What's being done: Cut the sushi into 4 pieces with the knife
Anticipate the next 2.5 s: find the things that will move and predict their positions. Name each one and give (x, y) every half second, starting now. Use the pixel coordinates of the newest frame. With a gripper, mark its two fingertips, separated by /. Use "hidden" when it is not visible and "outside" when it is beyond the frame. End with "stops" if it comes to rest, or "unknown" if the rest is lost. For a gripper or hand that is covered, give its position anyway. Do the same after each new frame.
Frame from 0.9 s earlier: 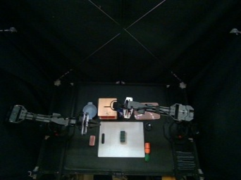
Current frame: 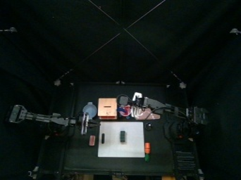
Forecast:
red knife: (125, 109) (125, 113) (125, 116) (125, 120) (124, 122) (124, 122)
robot's left gripper: (98, 123)/(98, 127) (98, 122)/(97, 127) (99, 119)/(98, 128) (109, 118)/(109, 127) (113, 116)/(113, 125) (114, 118)/(114, 125)
robot's right gripper: (131, 107)/(131, 106) (132, 113)/(132, 113) (134, 120)/(134, 119) (134, 122)/(134, 121) stops

